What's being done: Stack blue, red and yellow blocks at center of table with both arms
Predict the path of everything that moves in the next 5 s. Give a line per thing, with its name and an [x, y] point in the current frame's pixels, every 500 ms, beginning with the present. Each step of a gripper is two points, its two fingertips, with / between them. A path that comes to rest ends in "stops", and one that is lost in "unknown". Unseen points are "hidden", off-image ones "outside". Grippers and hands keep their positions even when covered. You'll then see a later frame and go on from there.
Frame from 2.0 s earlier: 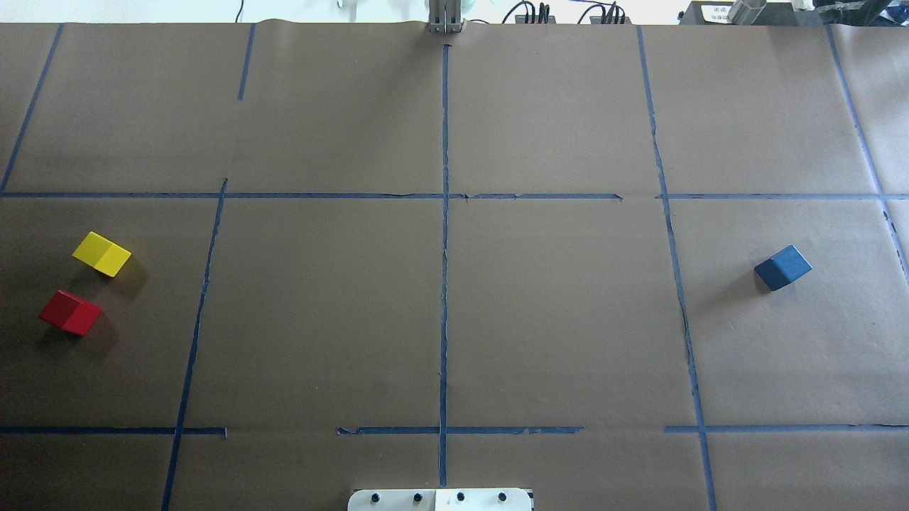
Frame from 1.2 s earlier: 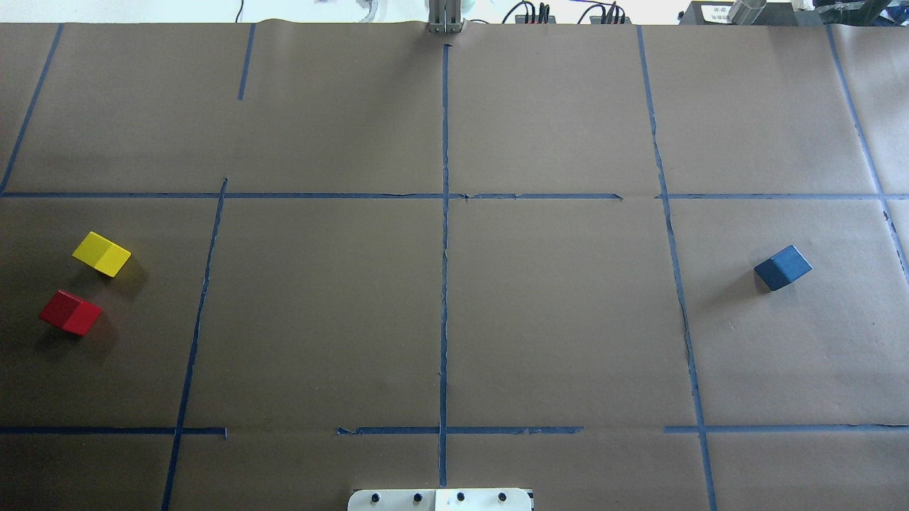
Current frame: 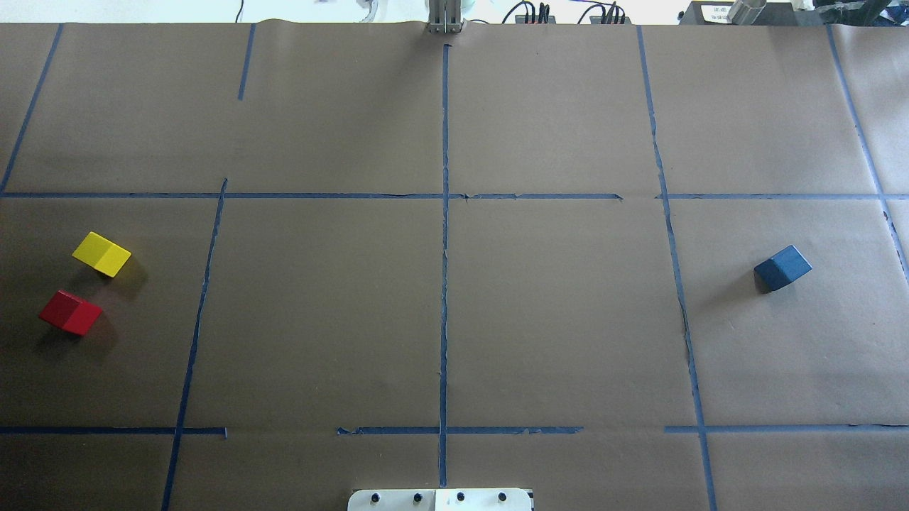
blue block: [783, 267] [783, 267] [783, 267] [783, 267] [783, 267] [674, 267] [590, 272] [453, 277] [441, 285] stops
robot's right gripper: [895, 275]/outside [828, 273]/[870, 250] [796, 275]/[835, 251] [774, 282]/[808, 259] [761, 271]/[782, 257] [662, 267]/[688, 258] [497, 264]/[528, 265] [438, 269]/[469, 273] [428, 282]/[458, 285] [421, 281]/[466, 283] [438, 272]/[493, 274]

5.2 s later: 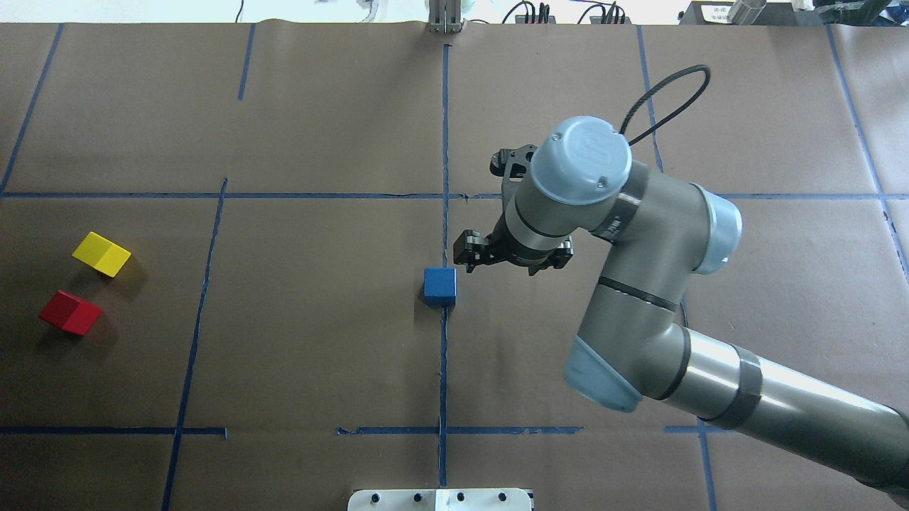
red block: [70, 312] [70, 312] [70, 312] [70, 312] [70, 312] [70, 312] [71, 312] [96, 297] [178, 285] [286, 281] [394, 276]
robot's left gripper: outside outside/[19, 293] [8, 285]/[55, 306] [27, 292]/[73, 310] [36, 299]/[79, 317] [36, 302]/[78, 320] [50, 306]/[83, 320] [78, 295]/[103, 305] [193, 268]/[221, 272] [345, 272]/[378, 273] [419, 269]/[453, 269]
robot's right gripper: [468, 267]/[524, 269] [506, 271]/[562, 272] [508, 273]/[564, 273] [508, 275]/[563, 275] [507, 278]/[563, 277] [507, 279]/[562, 278] [524, 276]/[580, 277] [627, 271]/[684, 271] [756, 251]/[812, 243] [811, 249]/[864, 237] [814, 249]/[866, 237]

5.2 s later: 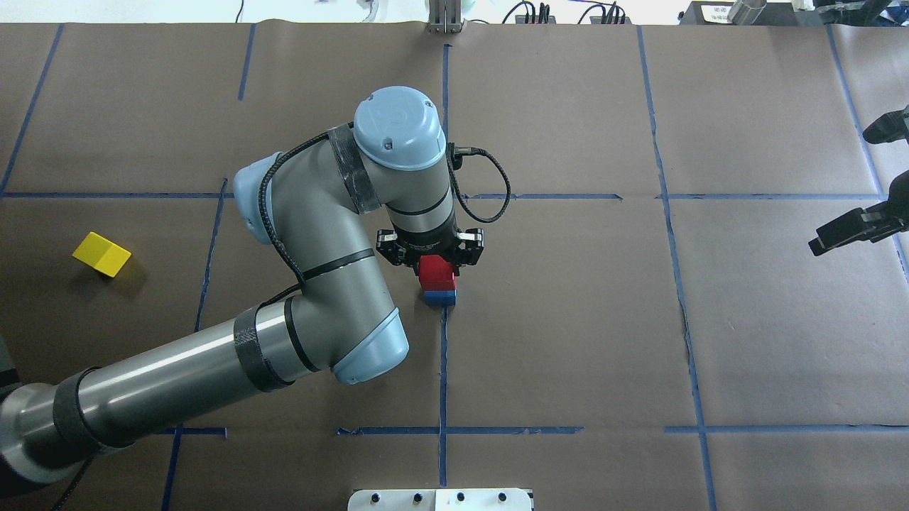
robot's left gripper: [422, 271]/[456, 271] [420, 270]/[453, 271] [421, 272]/[454, 273] [418, 277]/[461, 278] [413, 262]/[470, 262] [305, 232]/[366, 237] [130, 208]/[182, 232] [64, 223]/[111, 248] [68, 231]/[112, 254] stops

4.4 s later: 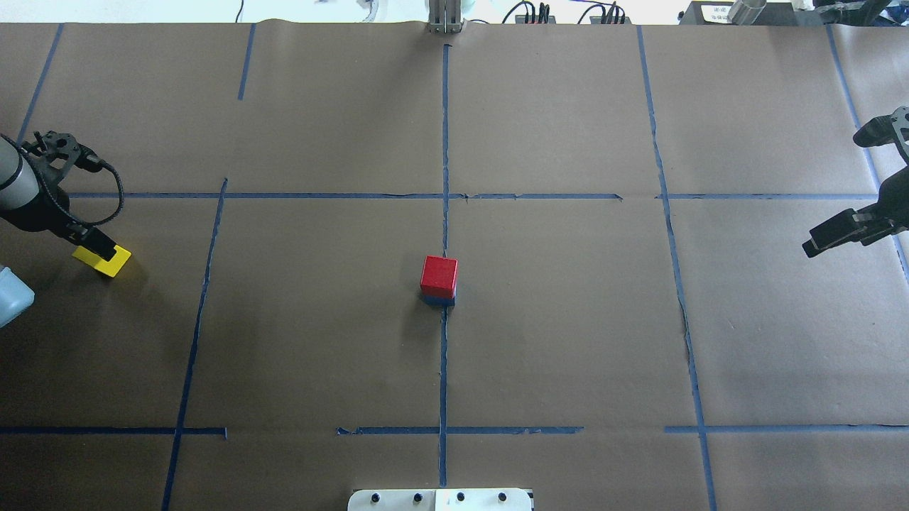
yellow block: [101, 254] [101, 254] [103, 256] [135, 243] [247, 247] [346, 262] [418, 276] [427, 273] [435, 268] stops
robot's left gripper: [67, 234]/[110, 256] [69, 236]/[112, 258] [82, 241]/[120, 262] [107, 242]/[132, 255] [221, 232]/[250, 236] [345, 261]/[380, 258] [398, 277]/[434, 275] [415, 271]/[451, 268] [420, 266]/[456, 264] stops

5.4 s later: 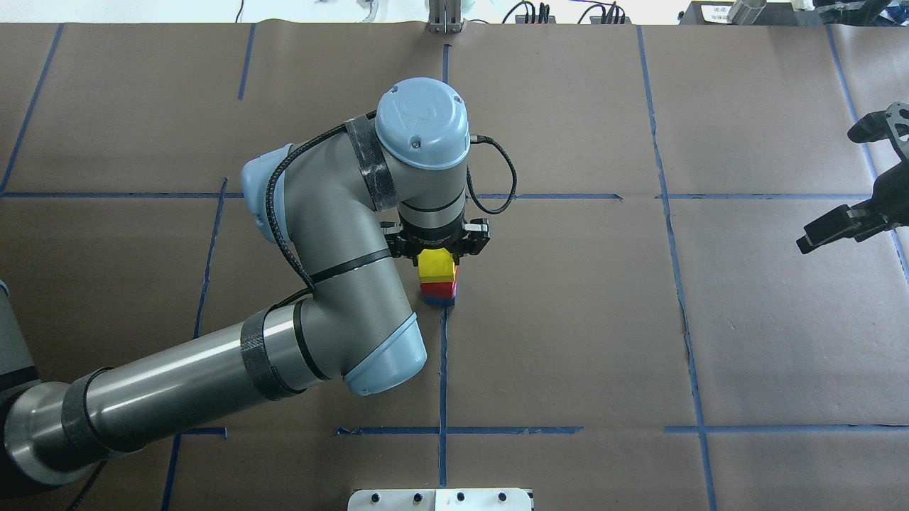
robot's left gripper: [419, 261]/[455, 260] [421, 264]/[456, 263] [418, 265]/[463, 264] [391, 245]/[455, 243] [204, 240]/[267, 250] outside/[32, 244] outside outside outside stops
robot's right gripper: [801, 248]/[851, 237] [801, 248]/[851, 237] [801, 248]/[851, 238] [802, 247]/[853, 236] [847, 227]/[898, 216] outside outside outside outside outside outside

